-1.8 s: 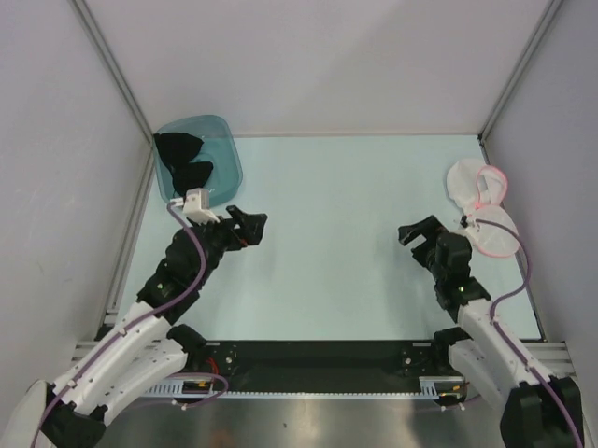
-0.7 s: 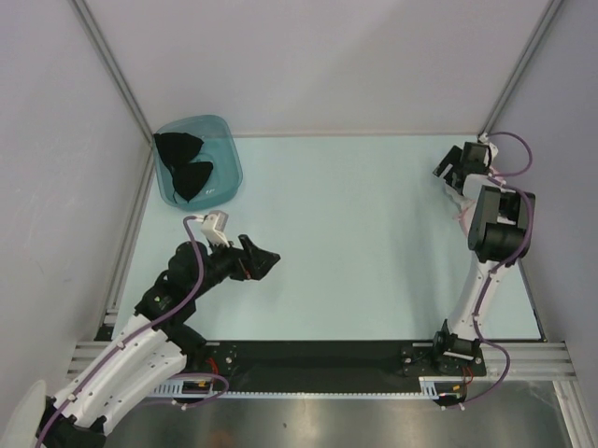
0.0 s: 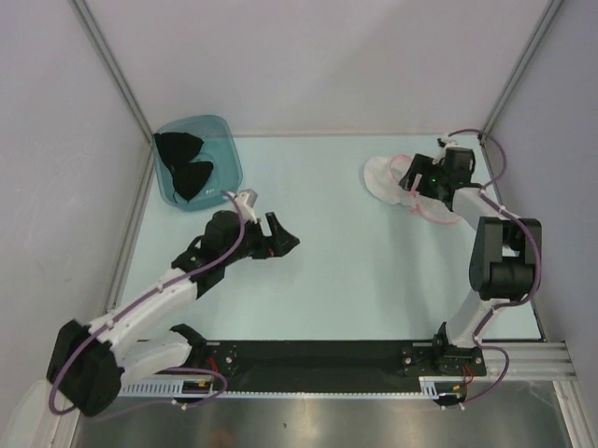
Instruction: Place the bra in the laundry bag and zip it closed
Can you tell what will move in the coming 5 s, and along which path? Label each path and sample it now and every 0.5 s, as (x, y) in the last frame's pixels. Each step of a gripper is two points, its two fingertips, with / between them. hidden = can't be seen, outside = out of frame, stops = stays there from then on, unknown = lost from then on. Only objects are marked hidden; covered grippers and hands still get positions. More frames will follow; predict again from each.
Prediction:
white mesh laundry bag with pink trim: (413, 189) (413, 189) (412, 188) (408, 187) (403, 189) (401, 192) (402, 193) (401, 192) (402, 190) (415, 156) (402, 164)
robot's left gripper: (275, 242)/(298, 240) (356, 155)/(378, 155) (372, 177)/(391, 172) (364, 181)/(382, 175) (356, 174)/(373, 169) (361, 179)/(381, 175) (374, 181)/(395, 177) (373, 188)/(376, 187) (381, 187)/(381, 187) (380, 161)/(380, 161) (378, 145)/(378, 145)
robot's right gripper: (399, 183)/(421, 190) (418, 173)/(438, 191) (419, 181)/(440, 199) (404, 171)/(415, 177) (375, 185)/(378, 187) (405, 185)/(420, 197) (430, 204)/(452, 222) (434, 211)/(453, 228) (441, 210)/(441, 210) (467, 139)/(467, 139) (441, 167)/(441, 167)

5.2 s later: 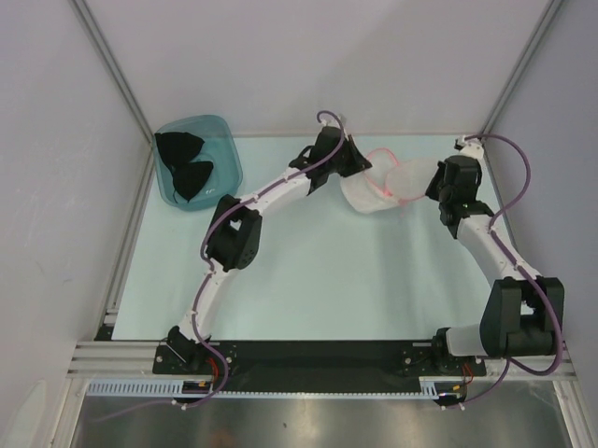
white mesh laundry bag with pink trim: (389, 182) (379, 198) (369, 204) (371, 205) (371, 204) (371, 193) (383, 189) (371, 199) (372, 205) (376, 209) (384, 202)
robot's left gripper: (370, 165)/(370, 165) (343, 192)/(343, 192) (348, 194)/(348, 194) (351, 196)/(351, 196) (351, 196)/(351, 196) (359, 179)/(359, 179) (365, 185)/(365, 185) (361, 187)/(361, 187) (359, 188)/(359, 188) (359, 189)/(359, 189) (362, 182)/(362, 182)
robot's right gripper: (436, 183)/(436, 183) (427, 200)/(431, 202) (403, 194)/(429, 206) (369, 180)/(399, 185) (390, 191)/(391, 191) (410, 168)/(410, 168) (423, 192)/(423, 192) (397, 201)/(413, 209) (398, 219)/(424, 236) (403, 235)/(418, 259) (410, 239)/(410, 239)

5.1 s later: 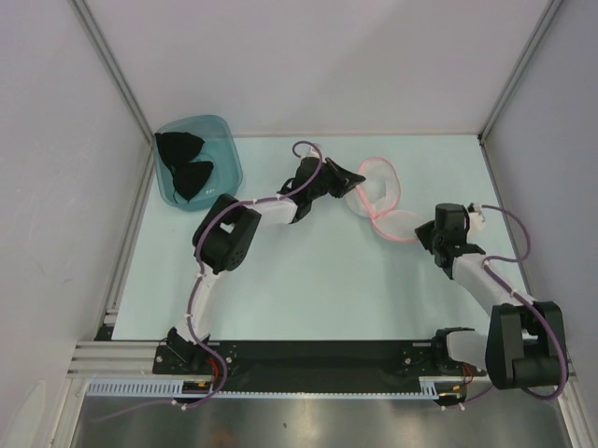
white mesh laundry bag with pink trim: (385, 200) (400, 188) (393, 205) stops
black bra: (184, 164) (184, 164) (184, 164) (184, 164) (185, 163) (187, 160) (185, 164) (220, 181) (267, 263) (274, 273) (277, 276)
robot's left gripper: (363, 178)/(363, 178) (371, 166)/(371, 166) (345, 194)/(357, 178) (244, 156)/(268, 144) (174, 168)/(195, 154) (181, 178)/(198, 167) (189, 171)/(189, 171) (224, 167)/(224, 167) (258, 272)/(273, 275) (232, 242)/(261, 239) (228, 254)/(249, 245)
robot's right gripper: (420, 229)/(420, 229) (442, 215)/(442, 215) (423, 226)/(445, 246) (396, 237)/(425, 250) (364, 229)/(392, 234) (363, 233)/(391, 237) (364, 229)/(392, 234) (352, 236)/(379, 240) (348, 249)/(375, 253) (301, 270)/(324, 266) (280, 259)/(303, 251)

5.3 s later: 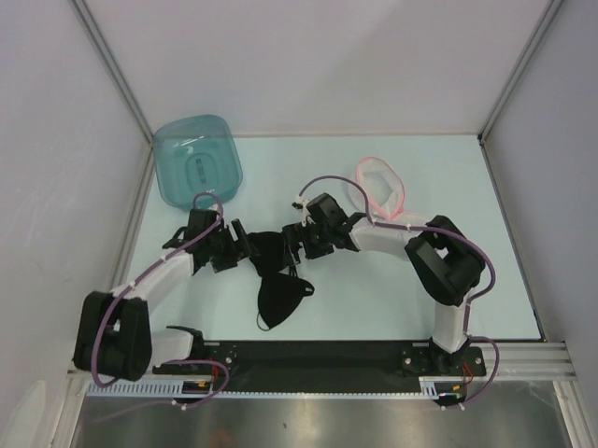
black bra: (278, 277) (278, 277) (278, 276) (298, 282) (323, 291) (328, 285) (318, 278) (313, 271) stops
robot's left gripper: (237, 263)/(257, 252) (251, 252)/(261, 247) (257, 246)/(257, 246) (277, 241)/(277, 241) (311, 275)/(311, 275) (311, 264)/(315, 264) (290, 240)/(312, 243) (277, 252)/(299, 251) (278, 263)/(299, 259) (279, 276)/(296, 270) (284, 285)/(302, 278)
robot's right gripper: (285, 264)/(307, 257) (293, 289)/(309, 282) (303, 291)/(303, 291) (319, 285)/(319, 285) (336, 276)/(336, 276) (340, 265)/(340, 265) (333, 261)/(333, 261) (330, 251)/(330, 251) (318, 245)/(336, 246) (314, 240)/(330, 242) (314, 237)/(320, 238)

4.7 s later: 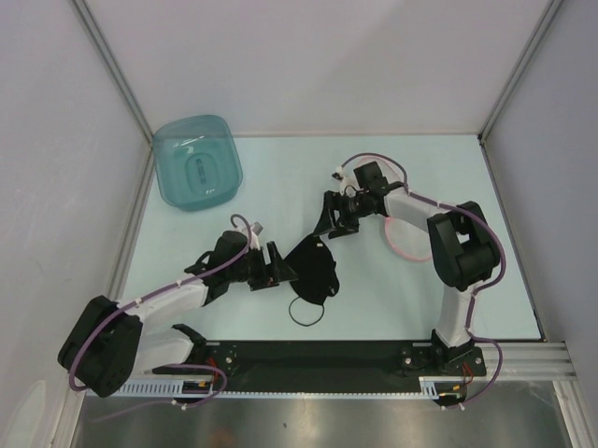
black bra: (312, 272) (307, 274) (297, 279) (295, 280) (295, 280) (295, 278) (297, 274) (304, 274) (305, 276) (306, 275) (309, 274)
robot's left gripper: (279, 283)/(297, 277) (286, 282)/(304, 274) (267, 246)/(290, 242) (279, 269)/(304, 279) (291, 266)/(315, 276) (298, 265)/(316, 273) (305, 264)/(305, 264) (311, 248)/(311, 248) (318, 253)/(318, 253) (325, 252)/(325, 252) (330, 257)/(330, 257)
robot's right gripper: (315, 235)/(328, 237) (315, 239)/(318, 239) (323, 251)/(323, 251) (319, 251)/(319, 251) (318, 248)/(318, 248) (319, 247)/(319, 247) (320, 248)/(320, 248) (321, 255)/(321, 255) (320, 257)/(320, 257) (325, 261)/(335, 268) (333, 279)/(353, 288)

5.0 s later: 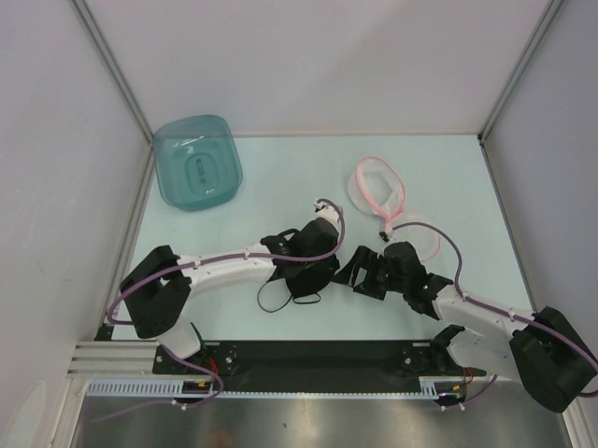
robot's left gripper: (330, 257)/(330, 257) (332, 260)/(332, 260) (333, 260)/(333, 260) (327, 261)/(327, 261) (323, 259)/(329, 260) (298, 245)/(314, 249) (272, 264)/(274, 263) (286, 271)/(286, 271) (295, 269)/(295, 269) (286, 269)/(290, 268) (283, 270)/(285, 269)
robot's right gripper: (333, 279)/(353, 288) (320, 285)/(338, 292) (315, 277)/(331, 284) (310, 275)/(325, 281) (310, 273)/(324, 278) (311, 275)/(324, 281) (307, 269)/(322, 278) (305, 268)/(321, 280) (303, 268)/(319, 280) (308, 267)/(324, 280) (325, 266)/(342, 277)

